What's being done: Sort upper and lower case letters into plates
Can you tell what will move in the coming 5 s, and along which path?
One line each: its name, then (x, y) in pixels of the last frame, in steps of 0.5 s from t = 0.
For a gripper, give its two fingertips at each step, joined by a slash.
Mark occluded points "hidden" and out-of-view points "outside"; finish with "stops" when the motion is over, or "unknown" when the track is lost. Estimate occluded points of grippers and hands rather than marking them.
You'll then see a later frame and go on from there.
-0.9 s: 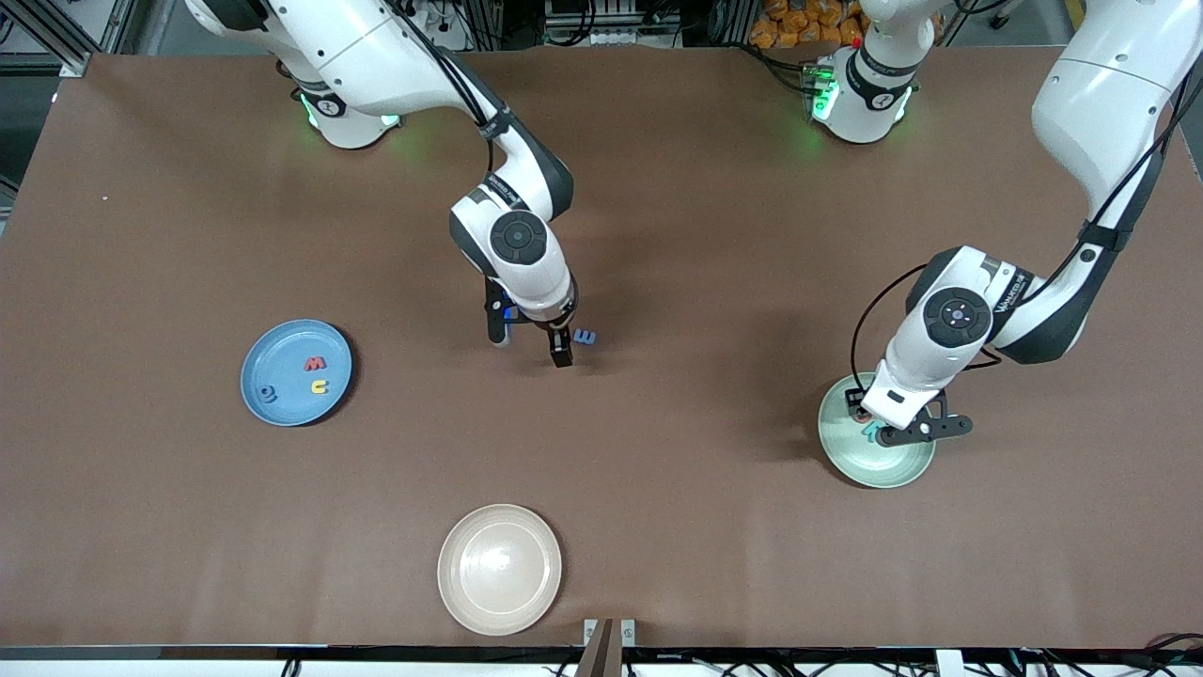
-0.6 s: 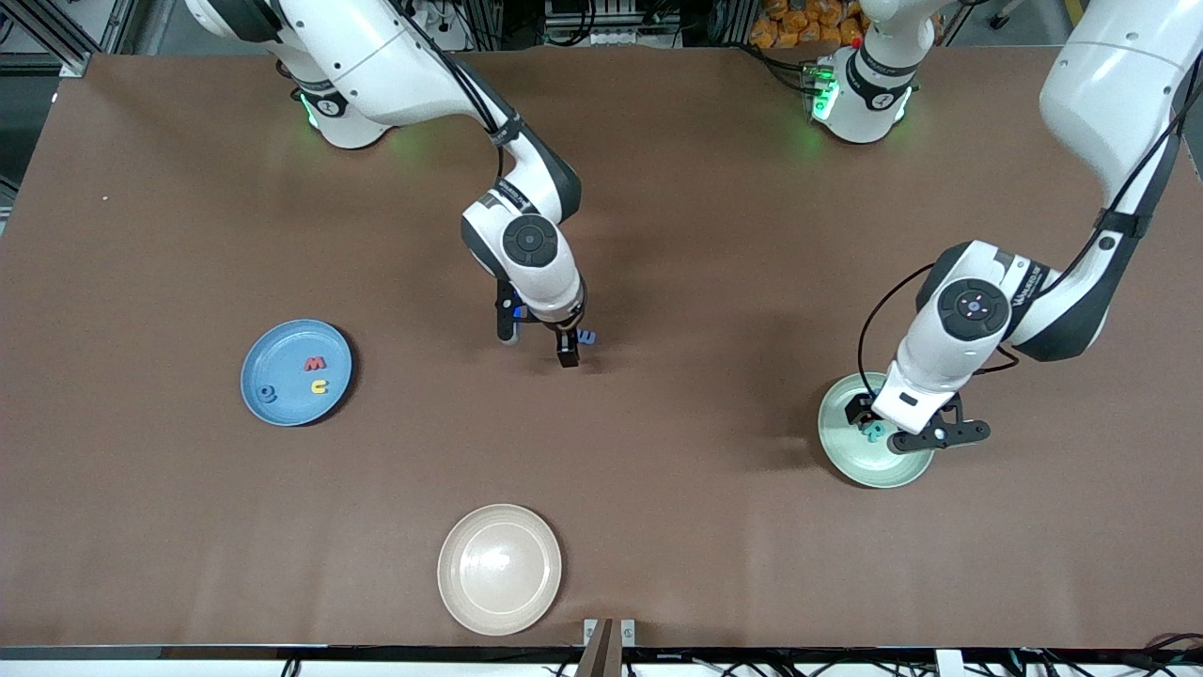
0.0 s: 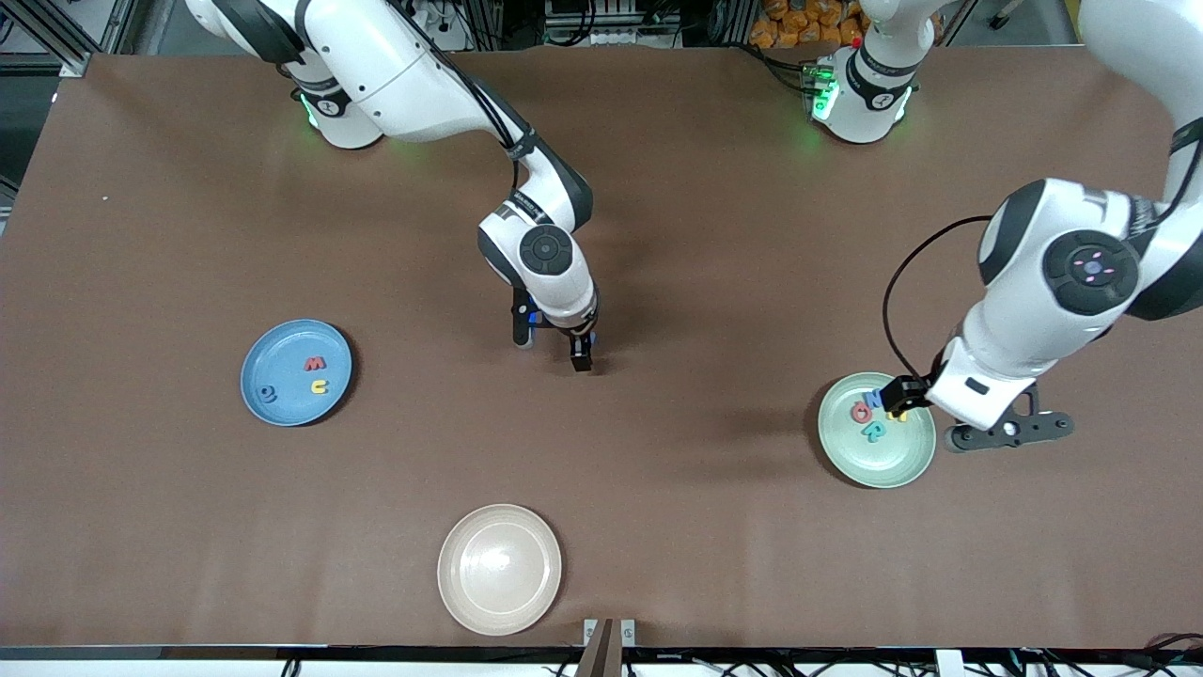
robot's left gripper: (895, 412)/(960, 403) (956, 402)/(1026, 395) (1010, 363)/(1086, 358) (1039, 317)/(1121, 310) (1026, 289)/(1110, 286) (1019, 281)/(1102, 278) (1010, 279)/(1093, 277) (1012, 277)/(1095, 275) (1032, 269)/(1115, 267) stops
robot's right gripper: (584, 317)/(586, 361) (586, 321)/(588, 360) (586, 322)/(588, 357) (585, 328)/(587, 348) (584, 330)/(586, 346) (573, 336)/(575, 352) (509, 336)/(516, 353) (369, 354)/(381, 369) (289, 352)/(304, 362) (258, 346)/(300, 372) (198, 343)/(253, 366)

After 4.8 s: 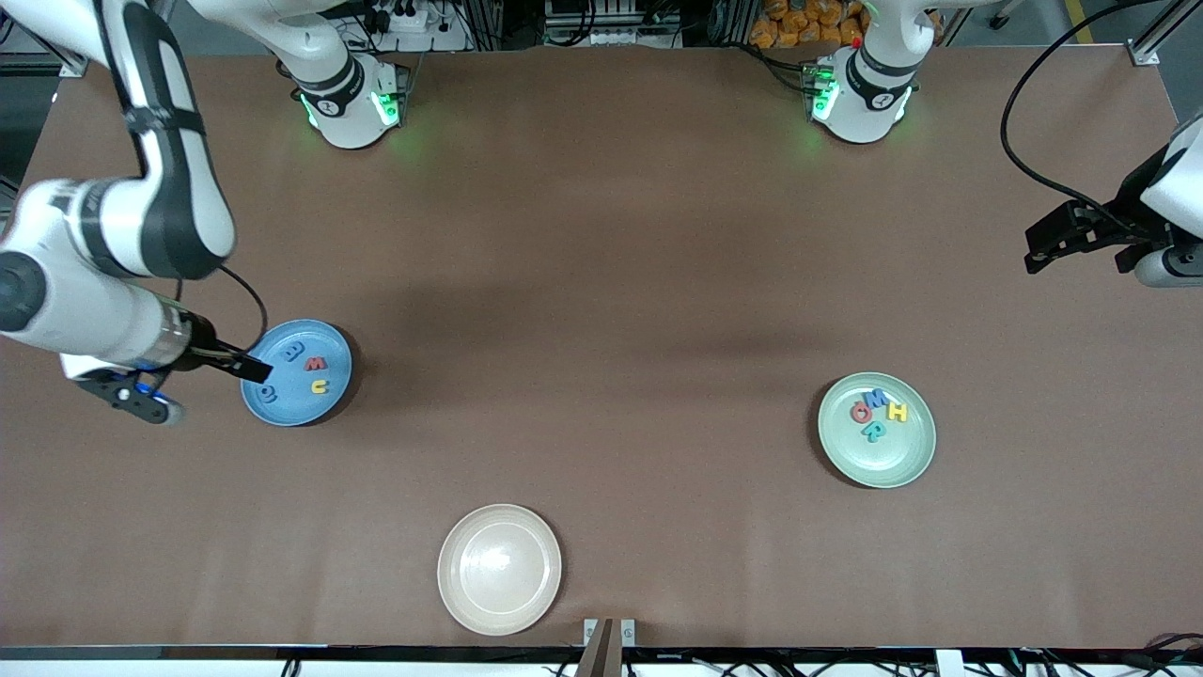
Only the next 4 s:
robot's right gripper: (216, 346)/(266, 371) (192, 336)/(254, 353) (102, 312)/(173, 324) (79, 292)/(151, 301) (72, 282)/(146, 290) (69, 258)/(144, 265) (72, 260)/(146, 267) (68, 260)/(144, 267) (59, 256)/(136, 264)

